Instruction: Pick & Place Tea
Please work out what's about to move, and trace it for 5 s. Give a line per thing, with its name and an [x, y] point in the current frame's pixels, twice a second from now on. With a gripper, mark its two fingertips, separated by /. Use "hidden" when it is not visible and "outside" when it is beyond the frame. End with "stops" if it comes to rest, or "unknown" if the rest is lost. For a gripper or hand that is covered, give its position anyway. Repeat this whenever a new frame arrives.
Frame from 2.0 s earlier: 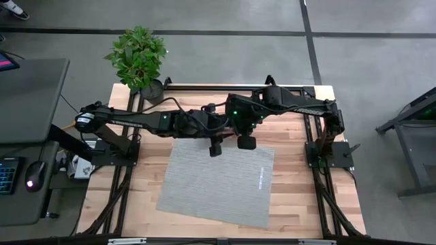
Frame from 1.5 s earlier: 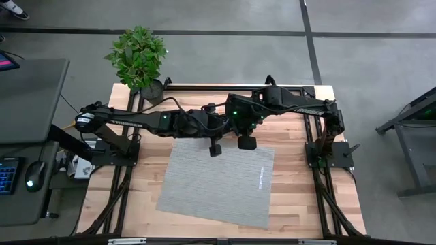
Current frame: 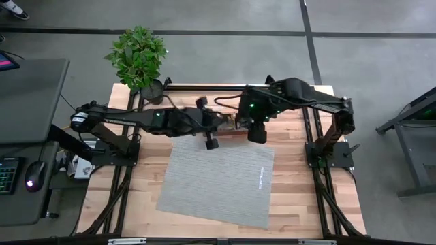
red tea bag: [229, 122] [223, 110] [217, 98] [212, 90] [214, 94] [214, 95] [218, 105] [209, 119] stops
robot's left gripper: [227, 120]/[227, 120] [218, 97]/[218, 97] [198, 82]/[198, 82] [206, 85]/[206, 85] [207, 85]/[207, 85] [209, 87]/[209, 87] [190, 71]/[194, 81] [145, 76]/[148, 90] [151, 94]/[152, 108] [145, 95]/[146, 109] [146, 95]/[147, 109]
robot's right gripper: [246, 128]/[247, 119] [235, 120]/[236, 110] [229, 95]/[230, 82] [221, 96]/[220, 82] [220, 94]/[220, 90] [220, 93]/[220, 93] [224, 101]/[224, 101] [209, 121]/[209, 121] [204, 117]/[204, 117] [202, 119]/[202, 119] [209, 119]/[209, 119]

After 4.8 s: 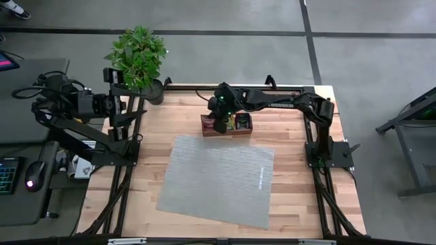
robot's left gripper: [146, 96]/[147, 110] [146, 95]/[147, 109] [146, 94]/[148, 109] [145, 96]/[147, 110] [143, 101]/[144, 114] [143, 107]/[146, 116] [154, 116]/[156, 125] [157, 120]/[158, 129] [159, 122]/[161, 131] [167, 128]/[168, 137] [170, 134]/[170, 142]
robot's right gripper: [208, 118]/[208, 118] [211, 118]/[211, 118] [212, 121]/[212, 121] [210, 121]/[210, 121] [210, 122]/[210, 122] [211, 122]/[211, 122] [209, 122]/[209, 122] [210, 122]/[210, 122] [210, 122]/[210, 116] [230, 130]/[231, 124] [238, 127]/[240, 120]

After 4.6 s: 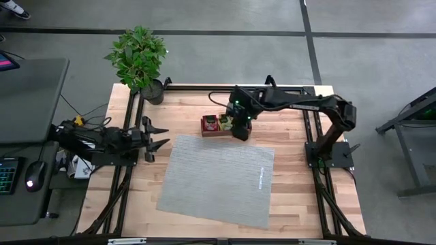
robot's right gripper: [231, 131]/[232, 124] [244, 125]/[247, 118] [257, 121]/[260, 117] [234, 130]/[239, 127] [222, 132]/[227, 128] [223, 127]/[228, 124] [216, 125]/[220, 123] [220, 123]/[225, 123] [222, 125]/[227, 125] [219, 118]/[224, 116] [261, 118]/[265, 115]

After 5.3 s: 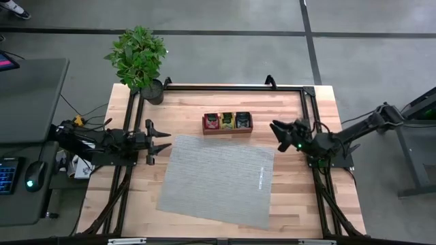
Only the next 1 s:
robot's left gripper: [172, 137]/[172, 145] [171, 132]/[172, 140] [166, 126]/[168, 134]
robot's right gripper: [269, 124]/[272, 121] [272, 123]/[273, 118] [284, 118]/[286, 113]

